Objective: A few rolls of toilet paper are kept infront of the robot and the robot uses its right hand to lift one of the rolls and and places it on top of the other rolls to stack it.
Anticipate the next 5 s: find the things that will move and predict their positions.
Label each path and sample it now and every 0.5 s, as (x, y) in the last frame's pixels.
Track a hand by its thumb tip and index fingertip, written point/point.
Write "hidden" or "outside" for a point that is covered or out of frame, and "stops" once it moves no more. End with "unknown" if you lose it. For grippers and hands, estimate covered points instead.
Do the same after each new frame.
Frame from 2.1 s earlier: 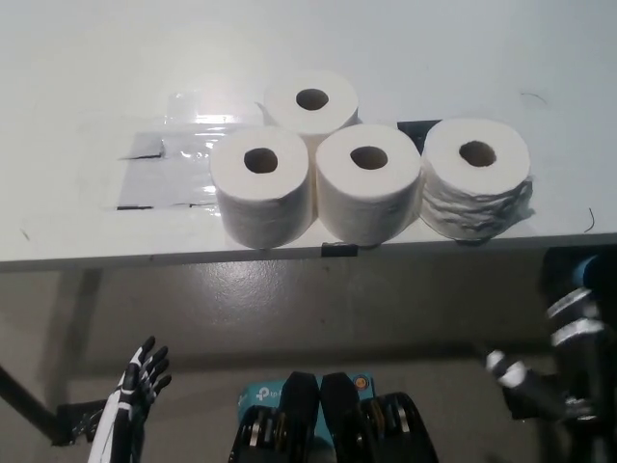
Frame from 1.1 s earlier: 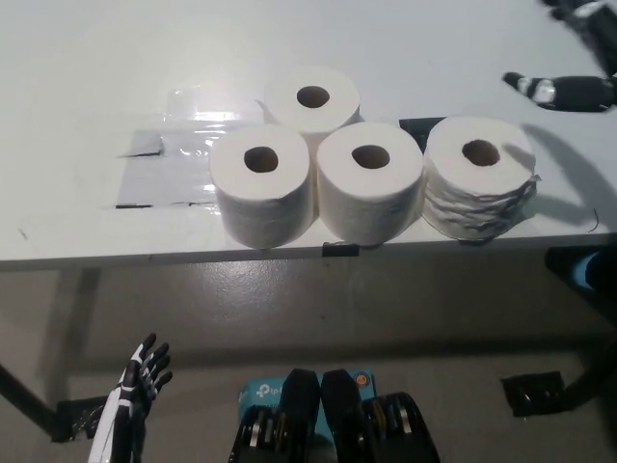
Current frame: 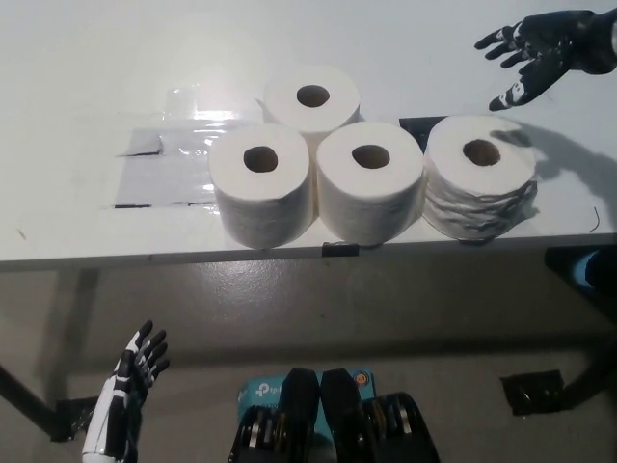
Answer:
wrinkled white toilet paper roll: (479, 177) (479, 177) (479, 177) (479, 177) (479, 177) (479, 177) (479, 177) (479, 177) (476, 180) (476, 185) (498, 182)
left robot hand: (127, 352)/(149, 323) (126, 350)/(148, 320) (125, 347)/(148, 317) (124, 346)/(147, 316) (122, 344)/(145, 313) (121, 342)/(144, 312) (121, 341)/(144, 311) (121, 341)/(144, 311) (121, 345)/(145, 314) (122, 343)/(145, 312) (119, 338)/(143, 306)
right robot hand: (490, 107)/(475, 46) (483, 146)/(463, 86) (472, 158)/(448, 99) (472, 158)/(457, 104) (477, 153)/(460, 95) (483, 147)/(461, 83) (483, 153)/(463, 91) (487, 161)/(470, 102) (476, 166)/(461, 116) (471, 167)/(456, 126) (502, 165)/(490, 138)

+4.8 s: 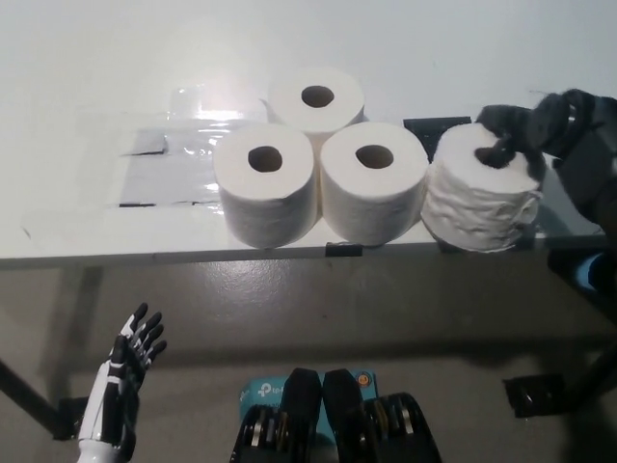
wrinkled white toilet paper roll: (482, 187) (523, 175) (544, 159) (541, 104) (515, 27) (421, 55) (400, 50) (384, 44) (366, 76) (352, 93) (348, 97)
left robot hand: (121, 337)/(145, 305) (116, 339)/(140, 307) (108, 340)/(132, 308) (104, 340)/(128, 308) (104, 340)/(129, 308) (105, 341)/(130, 310) (108, 342)/(134, 311) (113, 341)/(138, 310) (115, 338)/(139, 305) (120, 335)/(143, 302) (124, 333)/(147, 300)
right robot hand: (481, 162)/(469, 134) (532, 169)/(522, 143) (562, 168)/(557, 136) (560, 116)/(557, 83) (533, 34)/(523, 14) (443, 52)/(424, 29) (421, 42)/(400, 19) (401, 23)/(374, 5) (382, 46)/(367, 16) (364, 62)/(350, 26) (357, 68)/(335, 20)

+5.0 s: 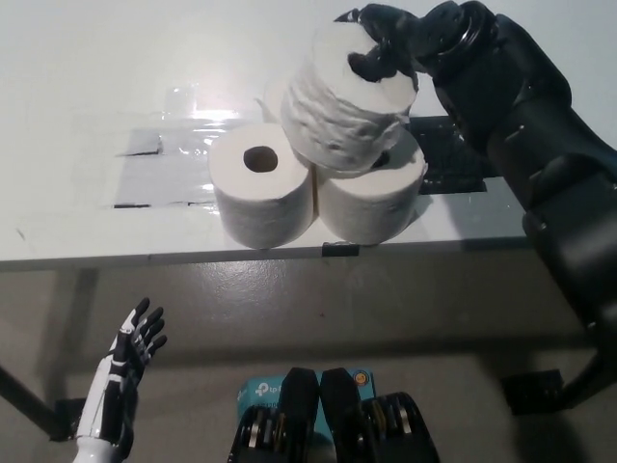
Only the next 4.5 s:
wrinkled white toilet paper roll: (348, 97) (332, 97) (319, 100) stops
left robot hand: (124, 333)/(147, 300) (131, 332)/(153, 300) (135, 333)/(158, 301) (139, 333)/(162, 302) (144, 323)/(167, 293) (151, 298)/(174, 271) (150, 269)/(174, 242) (146, 264)/(168, 236) (144, 281)/(164, 252) (137, 300)/(160, 269)
right robot hand: (357, 68)/(335, 20) (328, 76)/(316, 10) (278, 19)/(270, 0) outside outside (441, 272)/(485, 175) (442, 337)/(498, 222) (434, 343)/(503, 242) (435, 355)/(501, 266) (428, 359)/(492, 268)

